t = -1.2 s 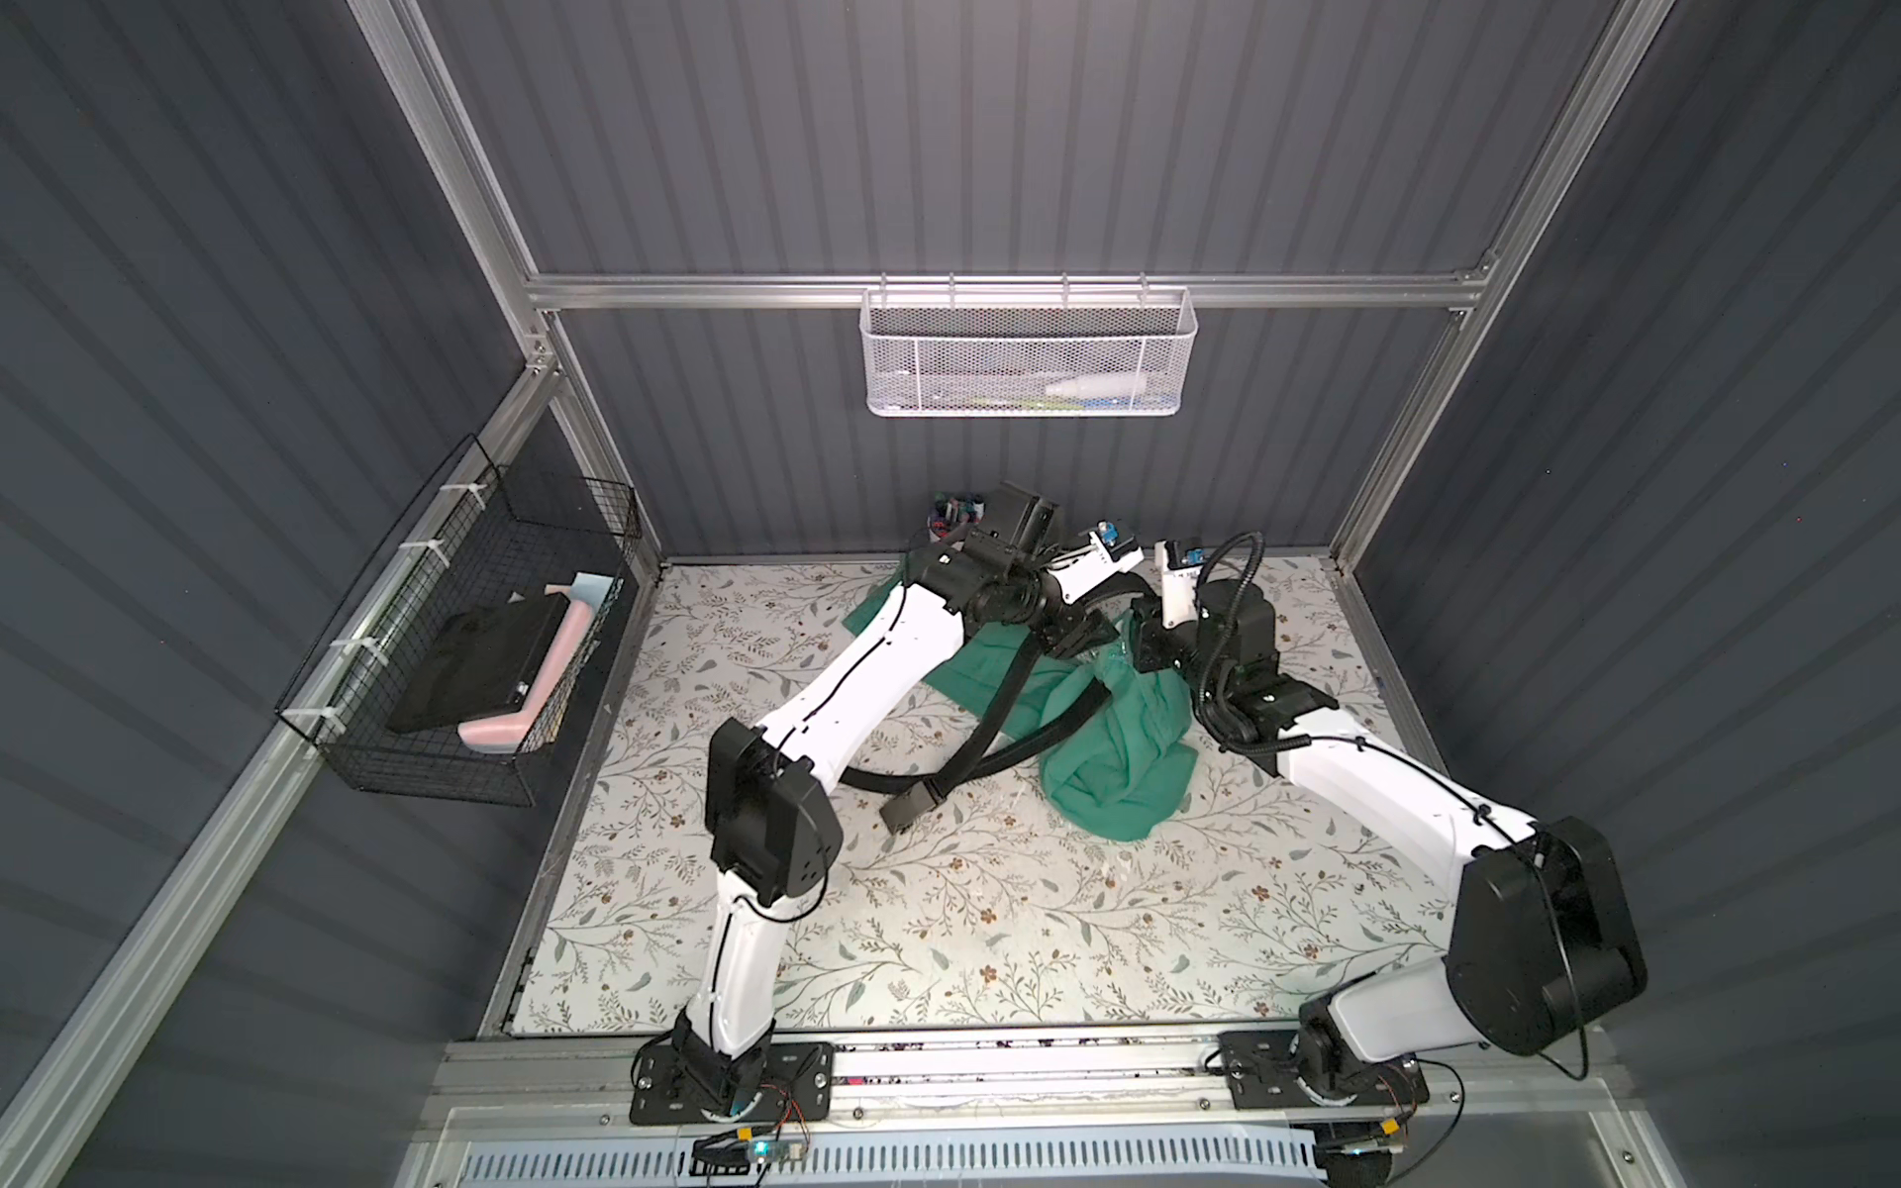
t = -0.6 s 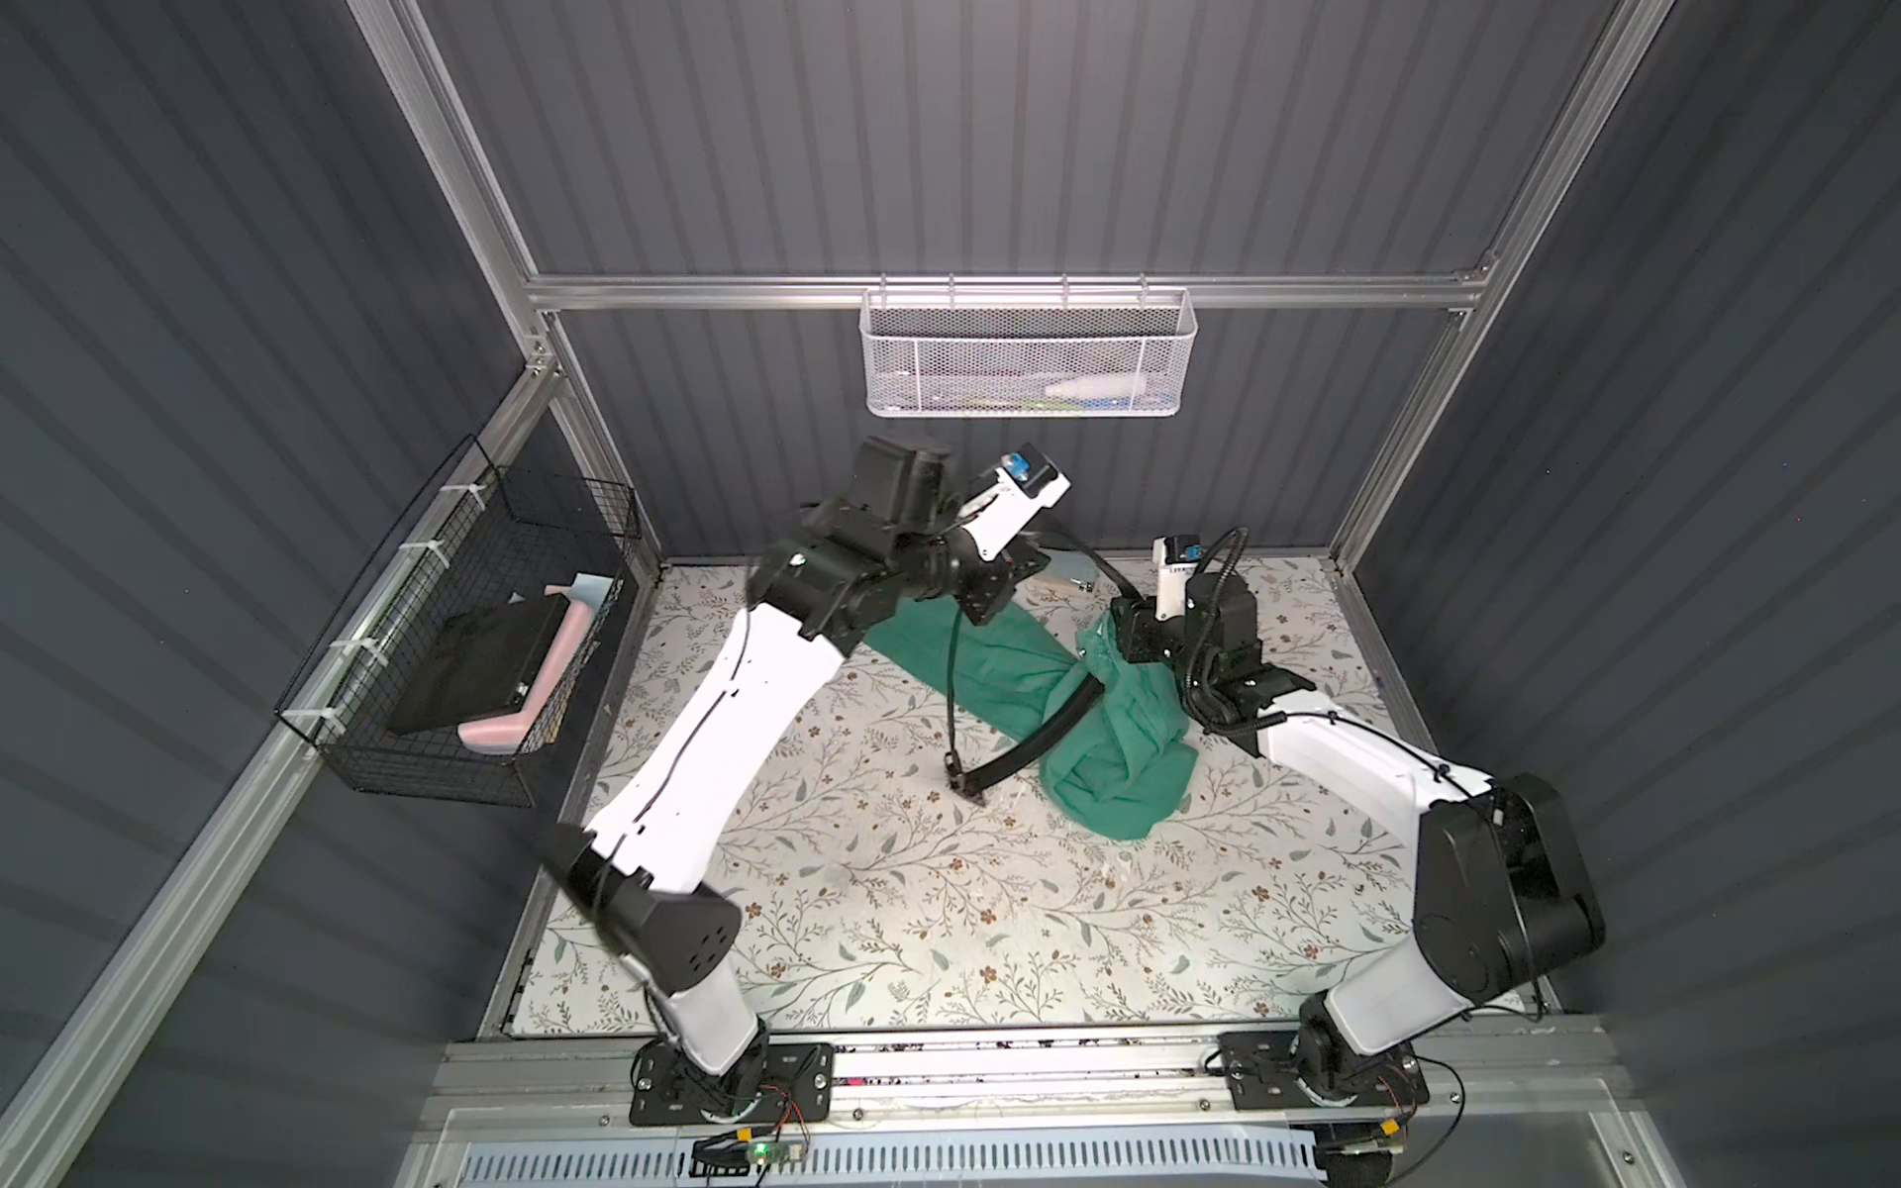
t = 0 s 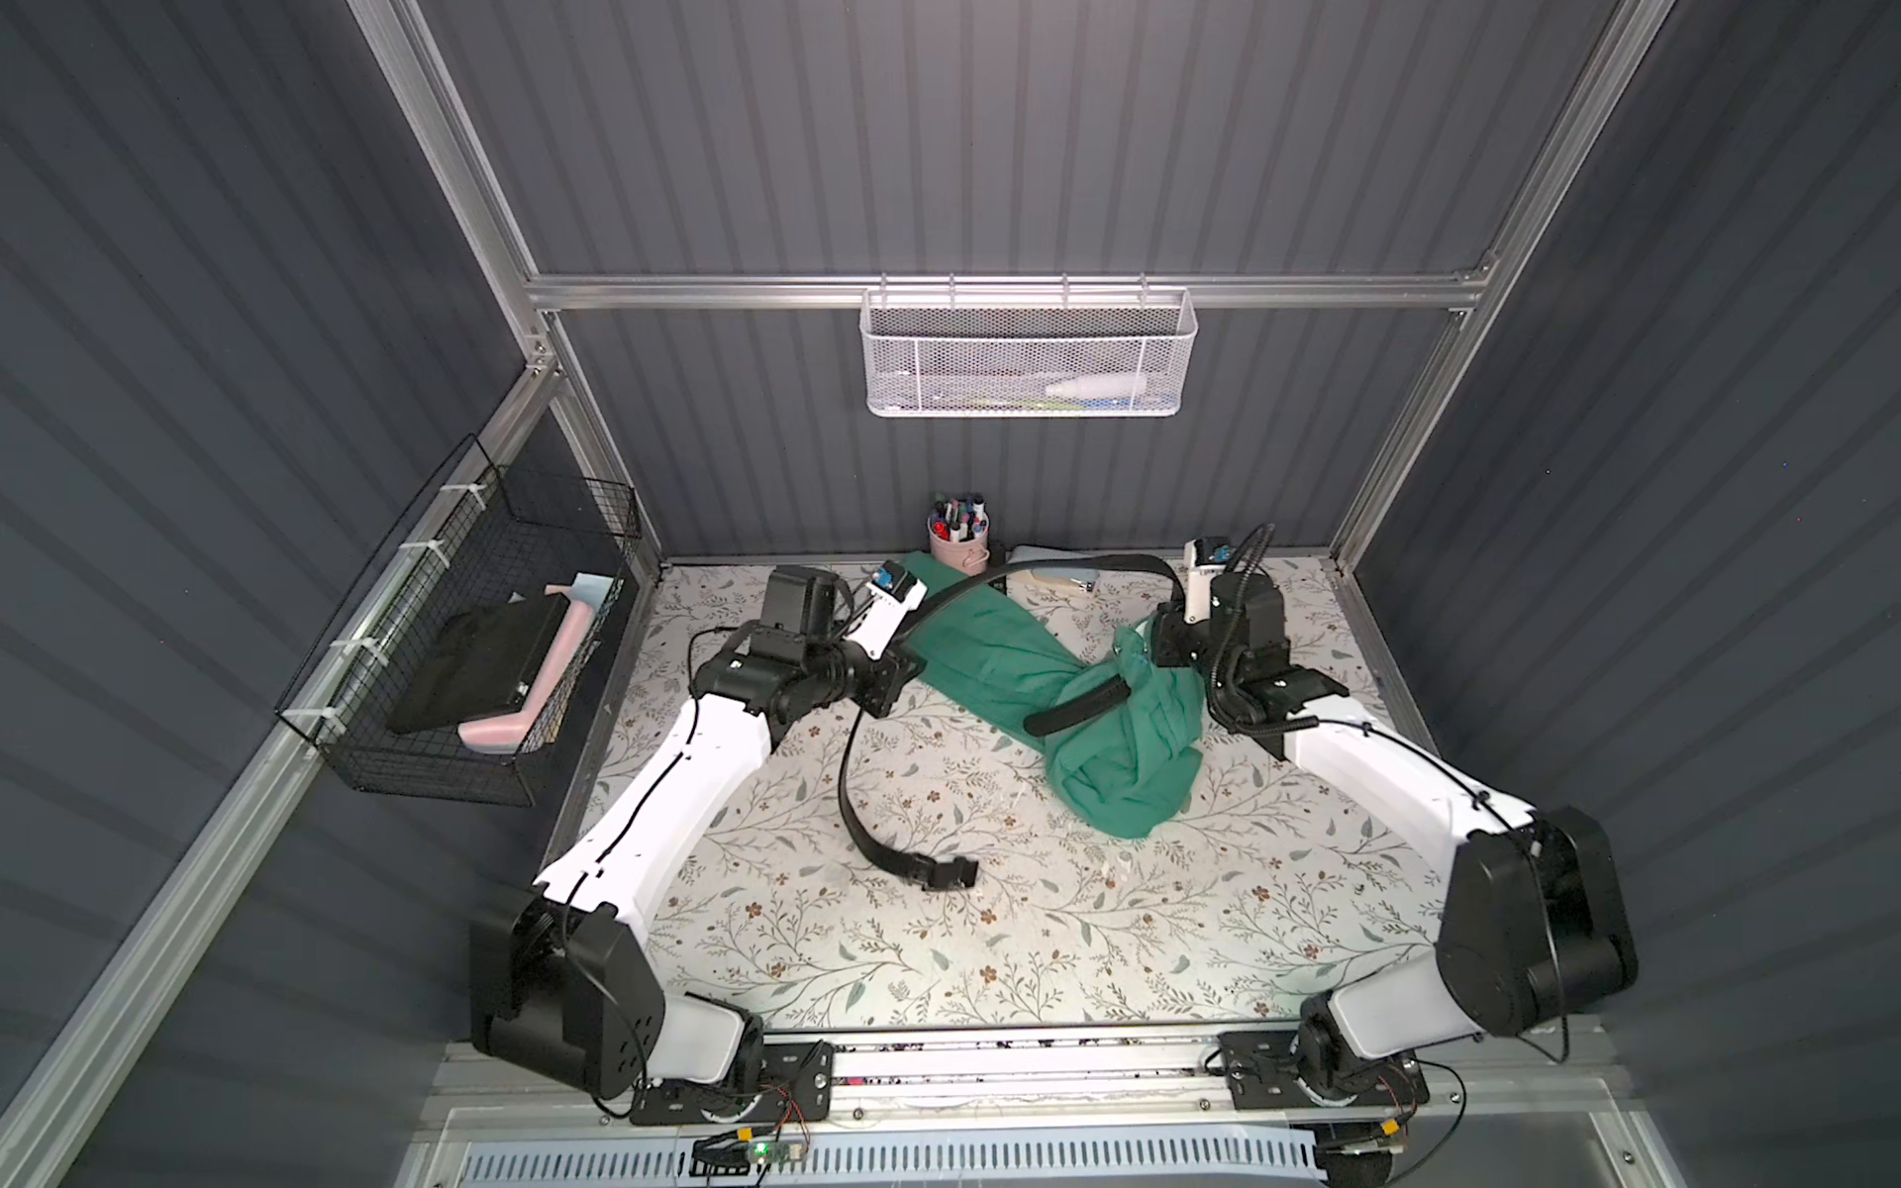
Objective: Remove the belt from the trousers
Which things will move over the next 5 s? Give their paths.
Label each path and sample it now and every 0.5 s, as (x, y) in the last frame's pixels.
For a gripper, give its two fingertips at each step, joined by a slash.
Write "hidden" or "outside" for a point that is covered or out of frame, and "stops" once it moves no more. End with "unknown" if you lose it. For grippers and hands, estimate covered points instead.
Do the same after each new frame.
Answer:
black belt: (956, 701) (980, 742) (980, 758) (980, 758) (960, 719) (935, 743) (910, 777) stops
robot's left gripper: (916, 661)/(924, 666) (898, 622)/(947, 671) (1090, 566)/(1114, 642) (1113, 579)/(1114, 582) (1018, 491)/(1020, 493) (990, 443)/(992, 446) (932, 635)/(938, 641) (869, 560)/(932, 610) (755, 757)/(825, 763) (741, 762)/(807, 757) (743, 748)/(808, 743)
robot's right gripper: (1159, 604)/(1167, 603) (1154, 603)/(1162, 601) (1146, 609)/(1154, 607) (1132, 617)/(1164, 612) (1129, 616)/(1166, 615) (1138, 641)/(1175, 642) (1170, 579)/(1218, 578) (1262, 635)/(1347, 652) (1281, 698)/(1362, 720) (1253, 711)/(1329, 726) (1244, 698)/(1318, 710)

